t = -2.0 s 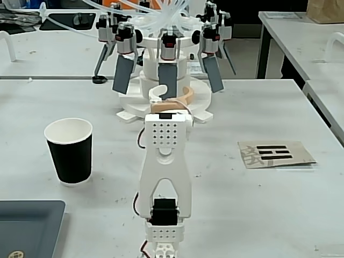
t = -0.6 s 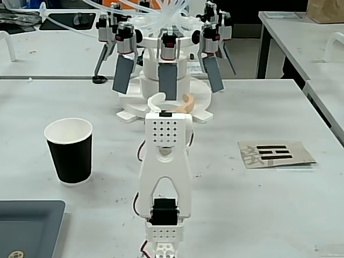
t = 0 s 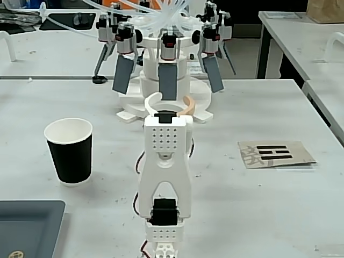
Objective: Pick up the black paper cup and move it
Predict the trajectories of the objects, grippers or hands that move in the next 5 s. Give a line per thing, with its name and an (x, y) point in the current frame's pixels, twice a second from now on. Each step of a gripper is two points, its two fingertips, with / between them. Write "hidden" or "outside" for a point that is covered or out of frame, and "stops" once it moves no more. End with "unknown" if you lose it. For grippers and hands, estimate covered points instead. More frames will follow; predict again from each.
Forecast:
robot gripper with white and tan fingers: (160, 95)/(185, 98) (149, 95)/(185, 102) (137, 94)/(185, 102) (103, 103)/(163, 104) (75, 106)/(141, 101) (56, 119)/(123, 107) (45, 132)/(112, 116) (36, 138)/(103, 119) (28, 143)/(93, 123) (27, 146)/(86, 126) (34, 144)/(83, 126)

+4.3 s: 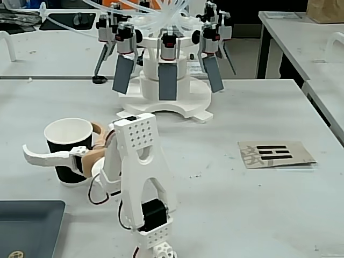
black paper cup: (69, 152) (69, 152) (69, 152) (69, 152) (74, 148) (79, 143) (91, 140) (113, 140) (138, 139) (160, 136) (165, 118)
robot gripper with white and tan fingers: (25, 147)/(87, 125) (32, 145)/(84, 126) (38, 143)/(81, 127) (45, 141)/(78, 128) (50, 135)/(84, 124) (55, 130)/(90, 119) (67, 126)/(103, 116) (90, 124)/(126, 116) (118, 122)/(152, 117) (144, 116)/(174, 115) (152, 101)/(179, 101)

